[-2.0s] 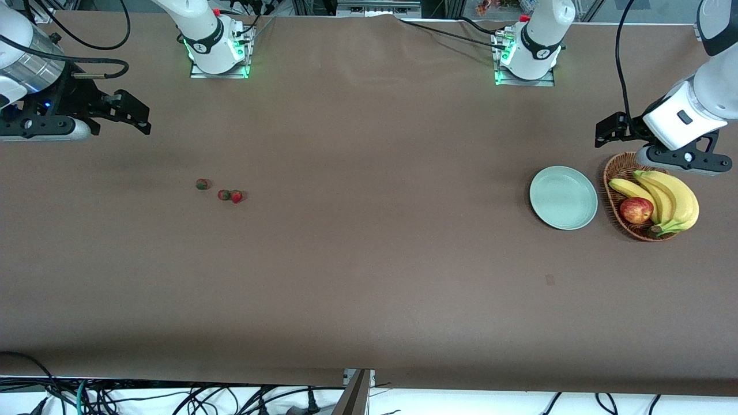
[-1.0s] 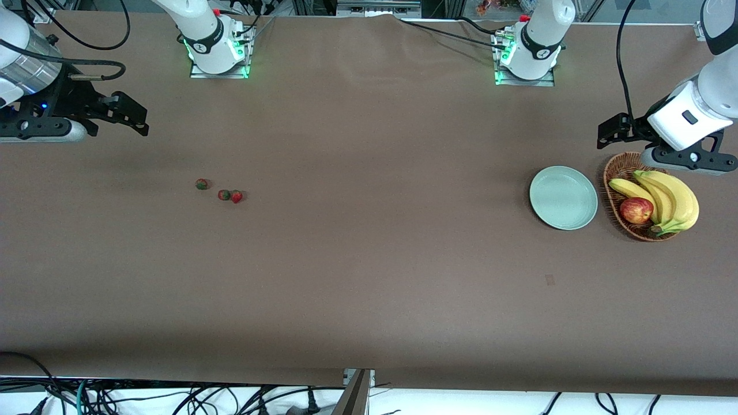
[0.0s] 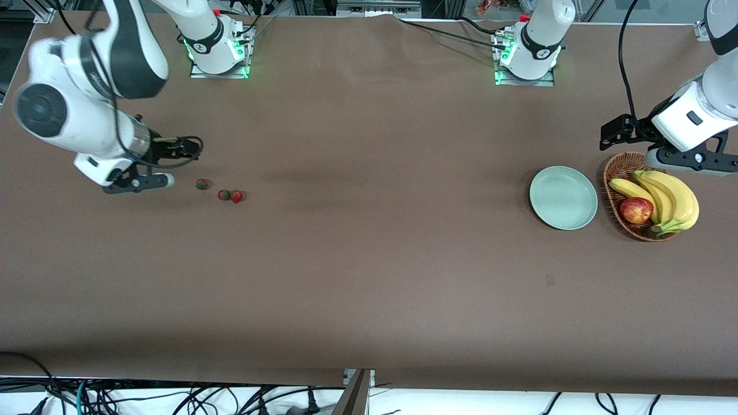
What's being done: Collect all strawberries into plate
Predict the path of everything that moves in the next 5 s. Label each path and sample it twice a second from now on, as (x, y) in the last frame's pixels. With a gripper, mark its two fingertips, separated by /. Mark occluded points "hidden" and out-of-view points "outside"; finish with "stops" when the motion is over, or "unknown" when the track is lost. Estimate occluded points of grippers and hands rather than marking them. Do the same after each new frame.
red strawberry: (202, 184) (202, 184) (202, 184) (202, 184) hidden hidden hidden hidden hidden hidden (423, 204)
robot's left gripper: (602, 146)/(646, 152) (602, 146)/(646, 152) (602, 146)/(646, 152) (602, 146)/(646, 152) (601, 147)/(645, 153) (600, 148)/(644, 154) (601, 148)/(645, 154) (599, 155)/(642, 161) (594, 169)/(634, 172) (585, 176)/(623, 180) (571, 177)/(609, 181)
robot's right gripper: (158, 162)/(195, 157) (174, 172)/(205, 169) (179, 185)/(207, 182) (186, 185)/(205, 184) (189, 185)/(207, 184) (193, 186)/(203, 186) (209, 193)/(220, 193) (319, 188)/(330, 191) (416, 181)/(425, 185) (434, 180)/(442, 185) (423, 186)/(439, 196)

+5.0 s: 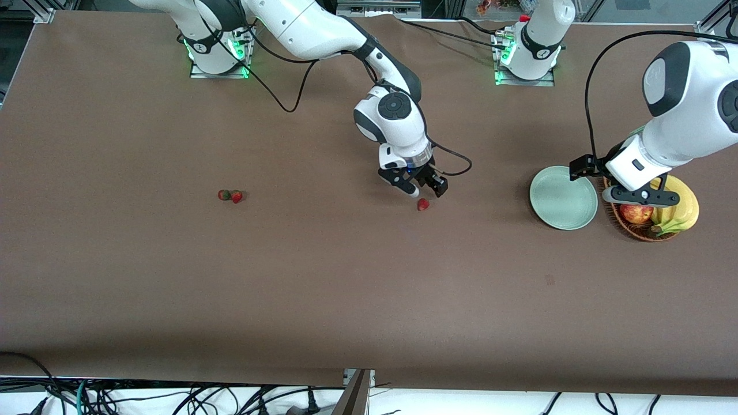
robot's left gripper: (572, 177)/(610, 181) (551, 180)/(587, 183) (487, 195)/(520, 194) (422, 203)/(454, 199) (405, 202)/(435, 197) (405, 208)/(432, 203) (413, 209)/(422, 207) (428, 218)/(438, 215) (478, 227)/(488, 224) (564, 225)/(574, 225) (587, 213)/(597, 214)
robot's right gripper: (424, 185)/(440, 195) (382, 193)/(403, 205) (308, 202)/(334, 207) (230, 199)/(256, 198) (228, 194)/(251, 194) (228, 195)/(251, 194) (228, 195)/(250, 194) (227, 196)/(248, 196) (229, 197)/(246, 197) (231, 197)/(244, 197) (238, 196)/(249, 196)

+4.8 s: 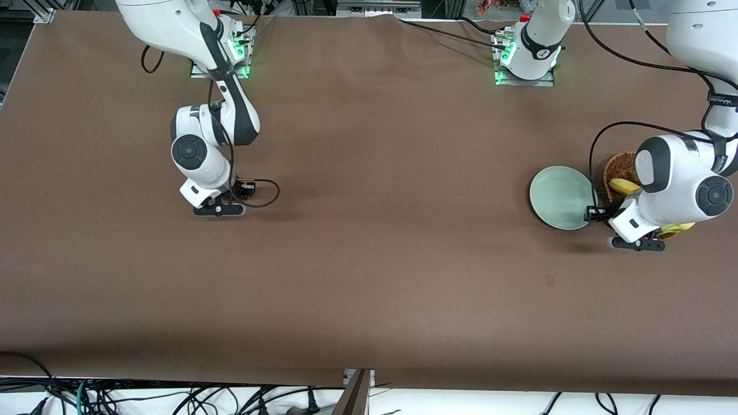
robot's left gripper: (585, 217)/(595, 218) (581, 209)/(591, 211) (582, 206)/(609, 210) (579, 202)/(612, 207) (567, 203)/(600, 207) (556, 205)/(588, 206) (535, 204)/(568, 203) (497, 197)/(529, 193) (444, 177)/(473, 170) (436, 174)/(463, 166) (431, 168)/(456, 160)
robot's right gripper: (233, 197)/(244, 197) (254, 193)/(265, 193) (301, 188)/(312, 190) (373, 184)/(383, 188) (424, 187)/(432, 193) (431, 186)/(444, 195) (410, 193)/(427, 204) (337, 194)/(359, 201) (239, 205)/(262, 204) (206, 194)/(227, 191) (209, 195)/(230, 192)

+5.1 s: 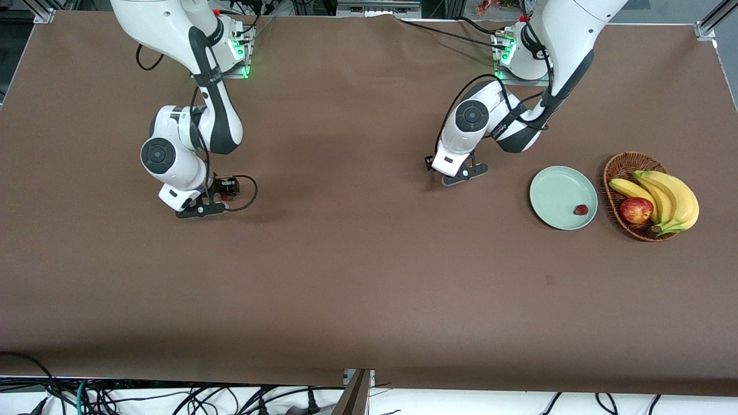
red strawberry: (227, 196) (227, 196) (239, 194) (306, 189) (378, 190) (414, 194) (435, 196) hidden (439, 188) hidden hidden
robot's left gripper: (433, 168)/(452, 161) (440, 173)/(450, 170) (494, 193)/(505, 188) (566, 193)/(578, 192) (562, 201)/(574, 200) (563, 200)/(593, 200) (568, 194)/(602, 195) (543, 193)/(577, 194) (491, 190)/(524, 187) (433, 188)/(462, 182) (425, 191)/(453, 185)
robot's right gripper: (211, 196)/(232, 193) (220, 196)/(233, 195) (229, 195)/(239, 193) (282, 195)/(294, 194) (373, 190)/(384, 193) (419, 194)/(428, 198) (434, 191)/(448, 199) (414, 191)/(434, 202) (357, 189)/(389, 201) (280, 193)/(316, 201) (182, 176)/(220, 178)

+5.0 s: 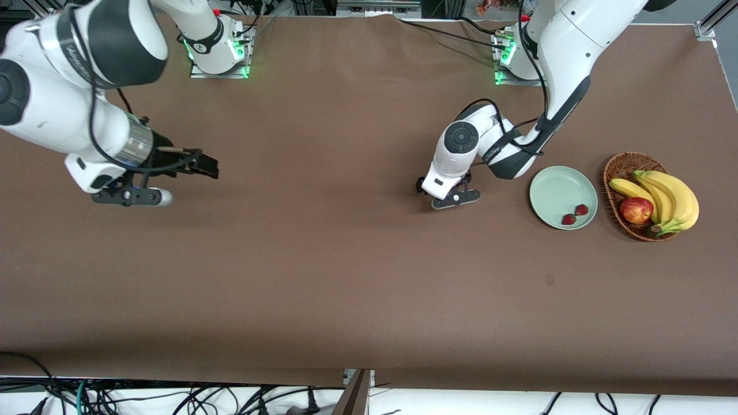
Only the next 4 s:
robot's left gripper: (425, 191)/(453, 185) (431, 189)/(443, 186) (446, 197)/(456, 194) (541, 200)/(552, 199) (543, 200)/(554, 200) (548, 200)/(577, 201) (583, 175)/(622, 177) (590, 158)/(633, 163) (605, 153)/(650, 157)
robot's right gripper: (177, 174)/(216, 175) (145, 150)/(186, 150) (135, 148)/(178, 147) (122, 151)/(166, 151) (118, 154)/(163, 154) (113, 156)/(158, 156) stops

